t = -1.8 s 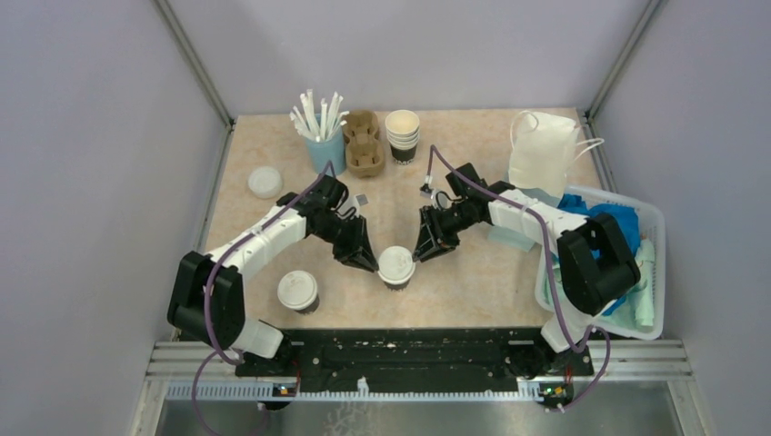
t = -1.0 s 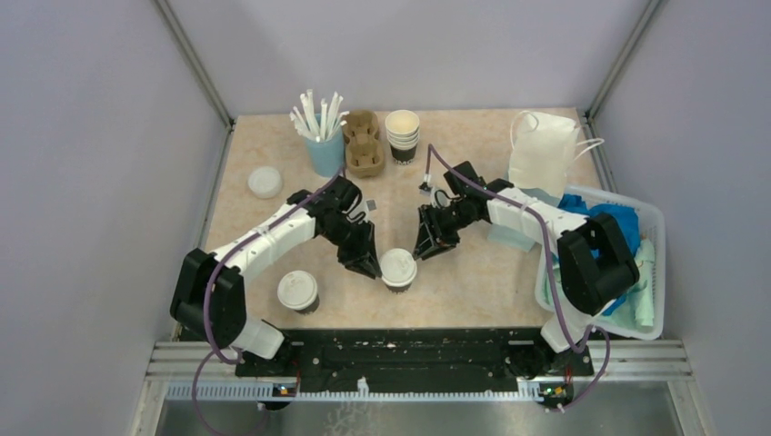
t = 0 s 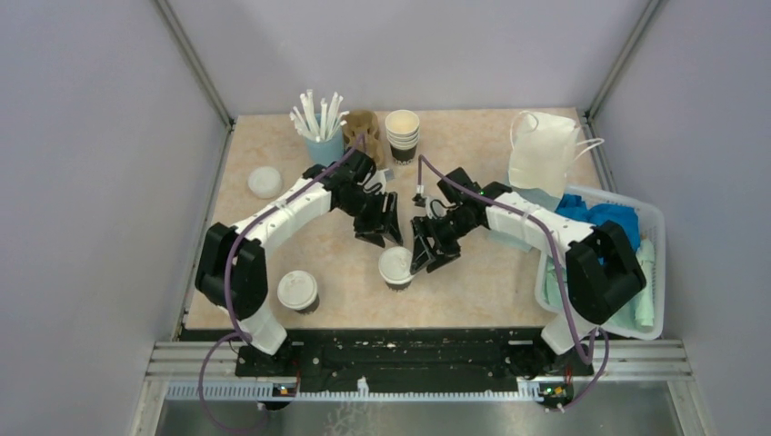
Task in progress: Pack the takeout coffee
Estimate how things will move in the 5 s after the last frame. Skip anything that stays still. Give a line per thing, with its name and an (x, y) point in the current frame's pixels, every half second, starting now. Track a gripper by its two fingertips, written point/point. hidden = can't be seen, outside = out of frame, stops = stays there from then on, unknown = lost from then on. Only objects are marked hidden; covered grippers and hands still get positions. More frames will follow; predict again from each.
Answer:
black coffee cup with white lid: (396, 267) (401, 266) (405, 267) (409, 268) (410, 263) (411, 258) (412, 254) stops
robot's left gripper: (386, 245)/(402, 243) (387, 257)/(394, 256) (380, 262)/(394, 259) (383, 265)/(398, 260) (393, 262)/(402, 259) (404, 234)/(418, 230) (380, 229)/(397, 224) (385, 258)/(394, 254) (389, 257)/(395, 254) stops
robot's right gripper: (412, 271)/(426, 270) (411, 264)/(419, 264) (408, 253)/(422, 251) (418, 252)/(432, 252) (418, 261)/(428, 262) (417, 271)/(427, 272) (421, 256)/(434, 258) (419, 247)/(431, 249) stops

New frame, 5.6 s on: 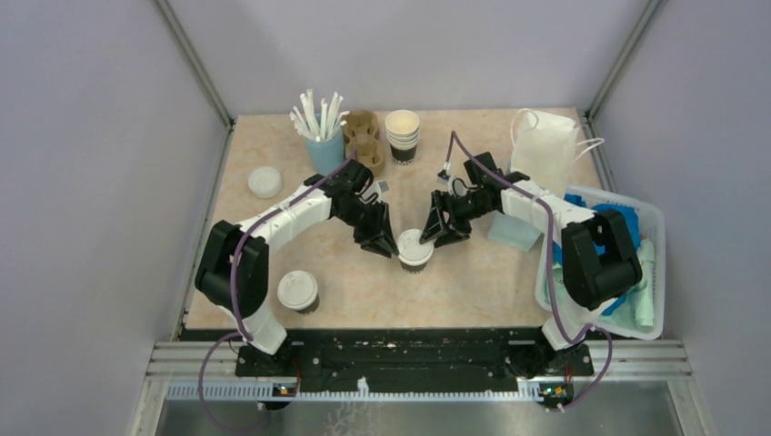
black coffee cup with white lid: (414, 249) (414, 249) (414, 251) (413, 251) (413, 251) (410, 246) (413, 247) (387, 257) (342, 288) (335, 288) (335, 288)
robot's left gripper: (391, 255)/(396, 253) (390, 255)/(396, 253) (391, 255)/(396, 253) (392, 259)/(396, 257) (389, 253)/(396, 251) (380, 242)/(392, 241) (372, 219)/(393, 218) (340, 176)/(364, 175) (320, 177)/(346, 181) (320, 181)/(351, 190) (331, 182)/(361, 191)
robot's right gripper: (421, 241)/(434, 245) (433, 237)/(442, 238) (431, 241)/(439, 242) (432, 242)/(439, 243) (431, 242)/(440, 243) (426, 235)/(442, 236) (418, 242)/(433, 243) (391, 252)/(404, 252) (344, 286)/(358, 284) (340, 274)/(369, 272) (419, 204)/(454, 207)

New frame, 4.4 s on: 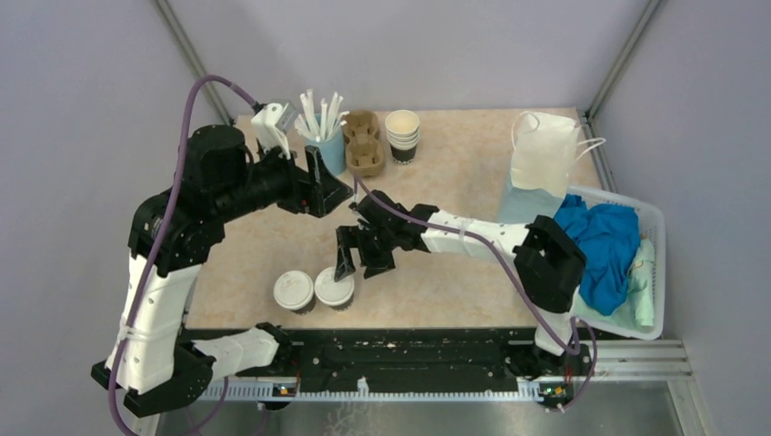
robot's left gripper: (320, 180)/(351, 189) (327, 180)/(357, 190) (329, 186)/(361, 189) (309, 199)/(344, 198) (309, 197)/(342, 194) (309, 197)/(343, 194) (310, 197)/(344, 194) (311, 198)/(345, 193) (317, 202)/(349, 197) stops
robot's right gripper: (337, 279)/(364, 276) (406, 216)/(440, 218) (388, 184)/(421, 180) (371, 181)/(377, 163) (365, 173)/(367, 159) (361, 168)/(362, 161) (360, 169)/(361, 166) (357, 171)/(357, 170) stops

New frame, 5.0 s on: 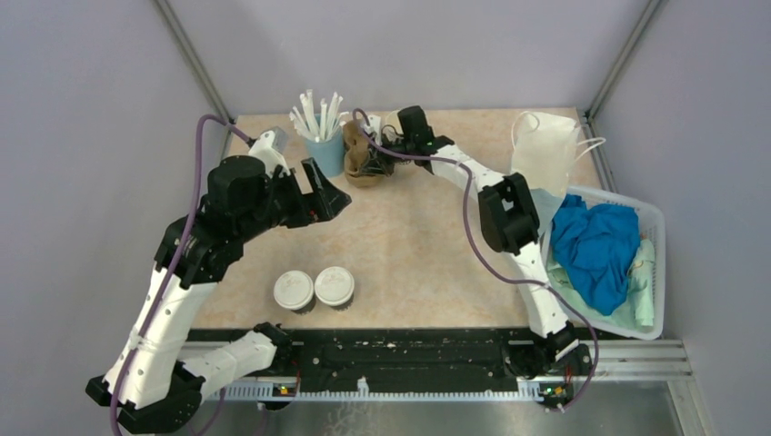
brown cardboard cup carrier: (364, 153) (366, 155) (366, 154) (366, 152) (367, 155) (387, 199) (399, 217) (401, 223) (393, 229) (384, 229) (380, 224)
robot's left gripper: (317, 203)/(348, 197) (315, 202)/(346, 195) (313, 201)/(345, 194) (310, 196)/(341, 187) (327, 202)/(351, 190) (355, 208)/(371, 192) (346, 216)/(358, 200) (361, 228)/(359, 202) (364, 227)/(363, 208) (364, 231)/(364, 212) (364, 222)/(364, 222)
robot's right gripper: (359, 172)/(359, 172) (361, 149)/(361, 149) (354, 123)/(354, 123) (358, 116)/(358, 116) (376, 133)/(376, 132) (388, 190)/(388, 190) (411, 197)/(411, 197) (408, 206)/(408, 206) (391, 214)/(391, 214) (381, 215)/(381, 215) (375, 217)/(375, 217)

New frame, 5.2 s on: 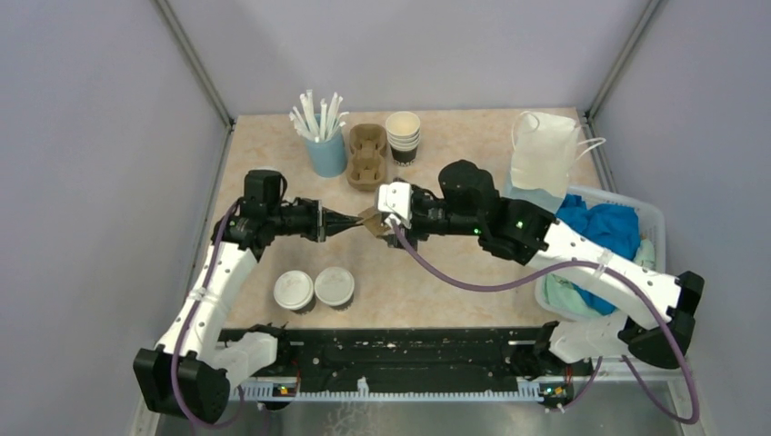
brown cardboard cup carrier: (378, 222) (368, 182) (364, 184) (363, 180) (365, 176) (366, 170) (371, 163) (395, 186) (414, 212) stops
light blue paper bag: (534, 179) (534, 179) (534, 179) (509, 191) (448, 229) (455, 229) (456, 217) stops
robot's left gripper: (362, 219)/(362, 219) (349, 199)/(349, 199) (342, 209)/(342, 209) (338, 209)/(338, 209) (339, 205)/(339, 205) (339, 199)/(339, 199) (342, 192)/(342, 192) (365, 212)/(365, 212) (372, 232)/(372, 232) stops
robot's right gripper: (377, 234)/(380, 202) (505, 139)/(558, 135) (571, 137)/(612, 149) (541, 141)/(542, 141) (466, 180)/(466, 180) (458, 162)/(458, 162) (452, 152)/(455, 149) (472, 113)/(495, 114) (447, 153)/(451, 158) (449, 163)/(451, 166) (446, 169)/(446, 169)

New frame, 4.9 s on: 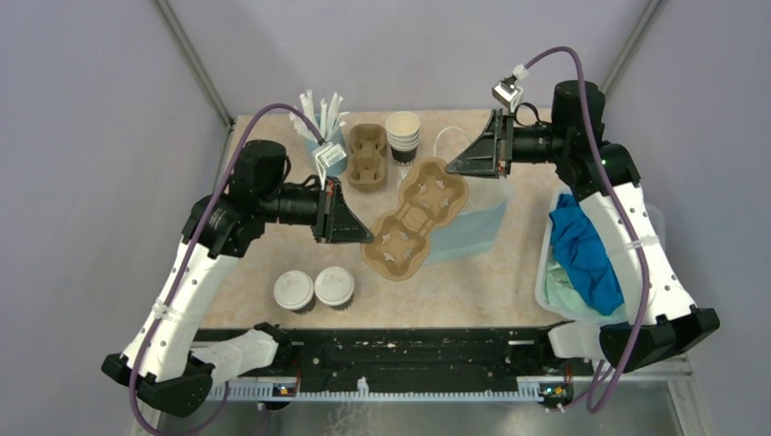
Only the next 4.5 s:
brown cardboard cup carrier: (416, 218) (430, 206) (497, 139) (527, 135) (530, 157) (519, 168) (498, 172) (474, 182) (458, 189) (449, 190)
robot's left gripper: (373, 236)/(373, 236) (362, 219)/(378, 226) (390, 201)/(404, 195) (432, 186)/(448, 197) (448, 192)/(465, 204) (456, 210)/(467, 219) (456, 213)/(466, 222) (452, 213)/(465, 222) (379, 195)/(402, 192) (391, 208)/(411, 201)
robot's right gripper: (446, 168)/(447, 169) (468, 160)/(468, 160) (564, 103)/(564, 103) (585, 109)/(585, 109) (580, 134)/(580, 134) (564, 139)/(564, 139) (539, 143)/(539, 143) (505, 154)/(505, 154) (494, 162)/(494, 162) (483, 166)/(483, 166)

